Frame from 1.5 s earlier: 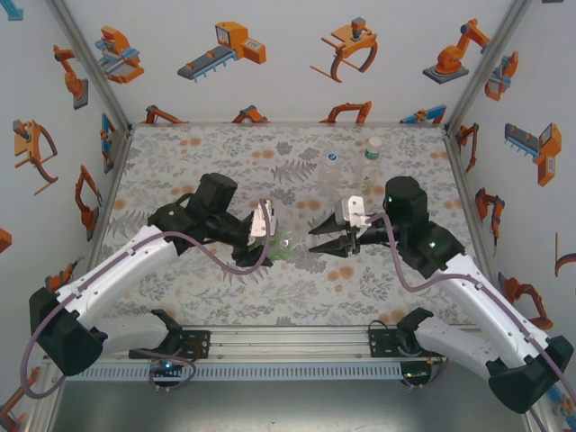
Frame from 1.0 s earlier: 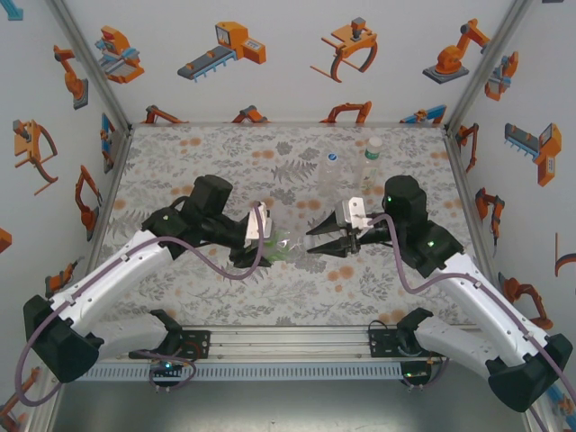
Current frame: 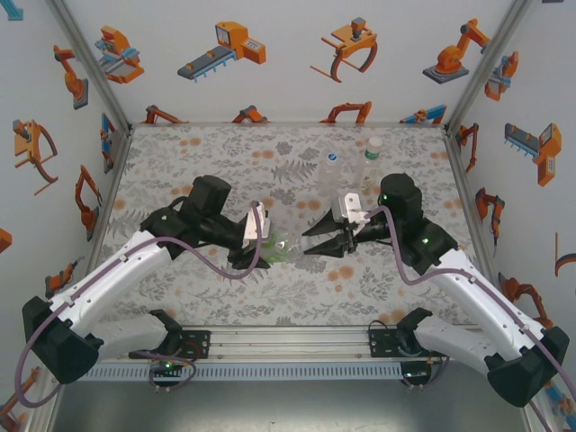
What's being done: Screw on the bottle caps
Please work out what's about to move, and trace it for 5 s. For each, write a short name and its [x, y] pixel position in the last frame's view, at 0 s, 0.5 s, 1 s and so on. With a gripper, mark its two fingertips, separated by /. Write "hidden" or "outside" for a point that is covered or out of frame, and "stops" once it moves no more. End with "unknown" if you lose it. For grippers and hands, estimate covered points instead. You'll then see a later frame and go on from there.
clear bottle with green label: [277, 248] [276, 241] [274, 233] [276, 233] [279, 235] [281, 239] [282, 242] [282, 242] [281, 240] [278, 236] [275, 234]
translucent white bottle cap: [305, 243] [302, 236] [299, 228] [301, 228] [304, 229] [306, 233] [308, 236] [308, 235] [307, 233] [302, 230] [300, 229]
robot's left gripper: [280, 241]/[277, 261] [274, 230]/[274, 251] [273, 225]/[275, 245] [275, 223]/[278, 243] [279, 224]/[280, 244] [285, 234]/[283, 254] [284, 236]/[282, 256] [284, 236]/[282, 256] [285, 235]/[283, 255] [282, 229]/[281, 249] [277, 227]/[278, 247]
robot's right gripper: [304, 246]/[302, 231] [299, 219]/[301, 211] [302, 207]/[305, 212] [304, 205]/[310, 212] [313, 205]/[323, 197] [312, 241]/[313, 214] [307, 244]/[306, 225] [306, 243]/[305, 224] [305, 240]/[305, 225] [303, 217]/[308, 211] [302, 210]/[307, 216]

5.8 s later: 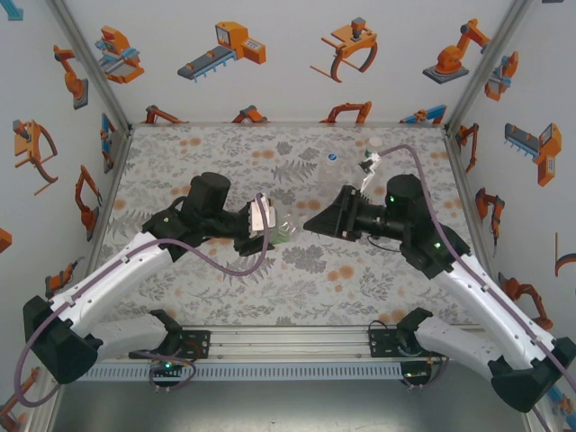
clear bottle with green label: [278, 231] [282, 232] [282, 236] [283, 240] [283, 241] [281, 240] [279, 236] [276, 233] [275, 232] [275, 233] [296, 217]
translucent white bottle cap: [303, 224] [307, 225] [307, 229] [307, 234] [307, 235] [306, 233] [303, 230] [300, 226] [298, 225] [297, 225] [308, 205]
robot's left gripper: [281, 222]/[282, 242] [282, 225]/[282, 245] [284, 233]/[283, 253] [284, 234]/[282, 254] [284, 235]/[282, 254] [284, 235]/[282, 254] [281, 231]/[280, 250] [276, 225]/[278, 244] [272, 222]/[275, 242] [274, 211]/[279, 239] [273, 207]/[278, 237]
robot's right gripper: [312, 207]/[319, 210] [316, 217]/[322, 203] [311, 239]/[312, 213] [307, 243]/[307, 222] [305, 240]/[305, 221] [305, 238]/[305, 224] [303, 225]/[305, 213] [305, 207]/[310, 210] [300, 205]/[304, 211] [298, 207]/[304, 212] [306, 189]/[316, 189]

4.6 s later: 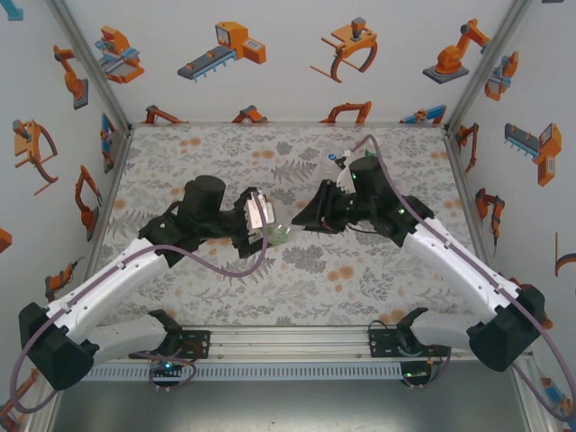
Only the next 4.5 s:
clear bottle with green label: [275, 233] [298, 212] [303, 190] [302, 181] stops
translucent white bottle cap: [297, 225] [307, 200] [305, 177] [304, 166] [302, 163] stops
robot's left gripper: [274, 209]/[279, 238] [273, 207]/[278, 237] [274, 208]/[279, 237] [274, 209]/[280, 237] [274, 208]/[280, 237] [273, 207]/[280, 236] [260, 189]/[275, 222] [219, 184]/[247, 204] [177, 202]/[209, 210] [166, 200]/[197, 202]
robot's right gripper: [299, 206]/[306, 210] [306, 182]/[316, 182] [301, 162]/[311, 161] [300, 153]/[310, 153] [298, 150]/[308, 149] [297, 139]/[310, 139] [314, 138]/[345, 135] [366, 171]/[400, 169] [386, 210]/[418, 210] [390, 201]/[421, 204]

